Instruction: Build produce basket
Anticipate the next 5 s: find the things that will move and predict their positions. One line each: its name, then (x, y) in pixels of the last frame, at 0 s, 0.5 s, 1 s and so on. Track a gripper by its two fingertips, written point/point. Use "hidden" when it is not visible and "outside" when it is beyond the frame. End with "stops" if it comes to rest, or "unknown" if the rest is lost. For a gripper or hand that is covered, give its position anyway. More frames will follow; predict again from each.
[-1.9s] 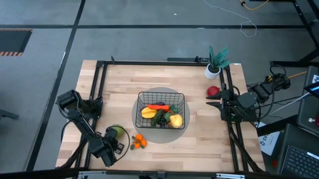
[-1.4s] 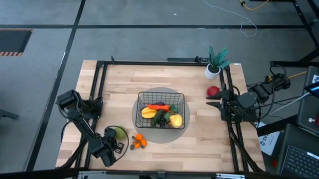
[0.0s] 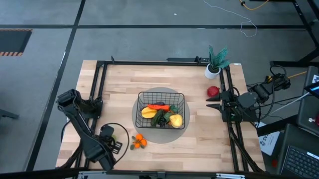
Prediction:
green pear: (110, 140) (110, 140) (109, 140) (109, 141) (110, 141) (110, 142) (110, 140) (112, 138) (129, 137) (148, 106) (158, 92)
robot's left gripper: (106, 135)/(106, 135) (99, 137)/(104, 139) (97, 134)/(102, 137) (99, 134)/(104, 136) (100, 134)/(104, 136) (103, 136)/(103, 137) (102, 135)/(102, 135) (105, 132)/(105, 132) (120, 134)/(120, 134) (144, 105)/(144, 105) (152, 91)/(152, 91)

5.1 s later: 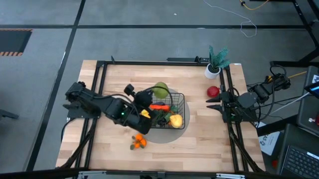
green pear: (160, 91) (164, 94) (168, 98) (171, 102) (173, 105) stops
robot's left gripper: (153, 90)/(153, 90) (159, 93)/(159, 93) (165, 98)/(165, 98) (166, 94)/(167, 94) (166, 95)/(168, 97) (166, 116)/(167, 118) (148, 149)/(149, 151) (142, 152)/(143, 154) (150, 151)/(151, 153) (146, 150)/(148, 153) (135, 143)/(137, 146)

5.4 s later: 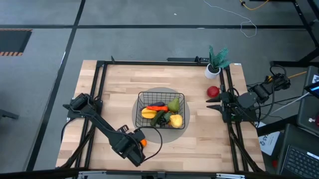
cluster of small oranges: (139, 142) (139, 142) (140, 142) (140, 142) (140, 142) (140, 143) (146, 146) (160, 148) (146, 126) (132, 104) (132, 99)
robot's left gripper: (135, 140)/(136, 143) (134, 140)/(136, 143) (137, 140)/(138, 143) (138, 140)/(140, 144) (136, 142)/(138, 145) (138, 142)/(138, 143) (143, 147)/(143, 147) (157, 146)/(157, 146) (147, 122)/(147, 122) (133, 105)/(133, 105) (129, 100)/(129, 100)

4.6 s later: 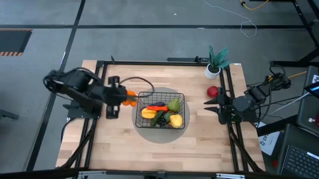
cluster of small oranges: (129, 98) (132, 99) (134, 99) (140, 105) (147, 113) (148, 118) (146, 121) stops
robot's left gripper: (127, 100)/(127, 100) (134, 103)/(134, 103) (135, 104)/(135, 104) (138, 105)/(138, 105) (145, 115)/(145, 115) (148, 116)/(147, 117) stops

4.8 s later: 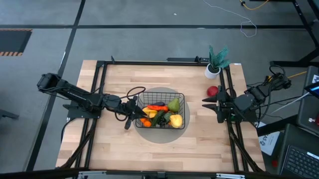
red pomegranate: (213, 92) (213, 92) (213, 92) hidden hidden hidden hidden (213, 109) (213, 104) stops
robot's right gripper: (202, 105)/(203, 101) (202, 105)/(202, 101) (201, 90)/(204, 87) (213, 89)/(216, 88) (215, 89)/(218, 88) (202, 97)/(205, 96) (195, 103)/(198, 100) (196, 107)/(199, 104) (201, 124)/(204, 122) (208, 127)/(212, 125) (216, 121)/(220, 120)

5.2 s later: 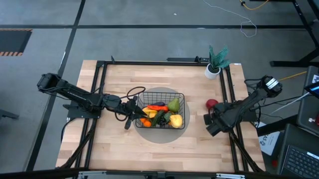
robot's right gripper: (216, 116)/(220, 115) (213, 116)/(216, 115) (204, 115)/(208, 114) (216, 113)/(220, 112) (214, 112)/(218, 111) (213, 113)/(217, 113) (213, 113)/(217, 113) (210, 112)/(214, 111) (206, 110)/(210, 109) (199, 116)/(202, 115) (209, 116)/(213, 115)

